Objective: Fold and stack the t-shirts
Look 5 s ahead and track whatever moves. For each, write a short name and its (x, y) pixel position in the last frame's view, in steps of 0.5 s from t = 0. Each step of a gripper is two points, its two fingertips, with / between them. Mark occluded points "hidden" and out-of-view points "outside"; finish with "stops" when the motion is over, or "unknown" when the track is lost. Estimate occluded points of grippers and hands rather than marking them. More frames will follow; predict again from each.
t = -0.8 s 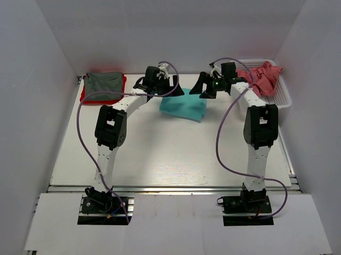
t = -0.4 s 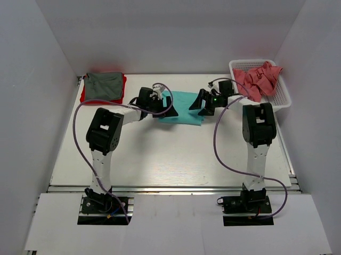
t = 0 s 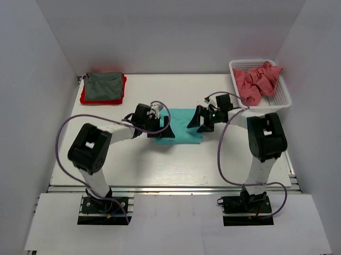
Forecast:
folded teal t-shirt: (179, 126) (178, 133) (178, 135) (177, 135) (170, 122) (144, 98) (125, 83) (112, 78) (106, 79) (102, 82) (100, 84)
robot's left gripper: (163, 136)/(174, 136) (149, 135)/(164, 135) (151, 134)/(164, 135) (164, 130)/(164, 130) (159, 109)/(159, 109) (138, 78)/(138, 78) (115, 67)/(115, 67) (96, 61)/(96, 61) (86, 72)/(86, 72) (79, 75)/(95, 73) (104, 74)/(112, 74)
robot's right gripper: (187, 127)/(197, 131) (189, 127)/(200, 127) (192, 128)/(203, 129) (194, 128)/(206, 129) (196, 128)/(208, 129) (197, 127)/(209, 128) (196, 125)/(209, 126) (196, 124)/(208, 126) (194, 122)/(206, 125) (193, 122)/(205, 125) (192, 120)/(203, 123)

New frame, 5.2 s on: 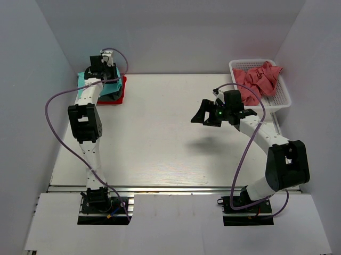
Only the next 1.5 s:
robot's left gripper: (115, 79)/(119, 79) (123, 97)/(125, 97) (123, 74)/(138, 77) (137, 126)/(153, 128)
robot's right gripper: (191, 120)/(203, 123) (192, 121)/(203, 124) (197, 117)/(209, 118) (203, 126)/(216, 129)

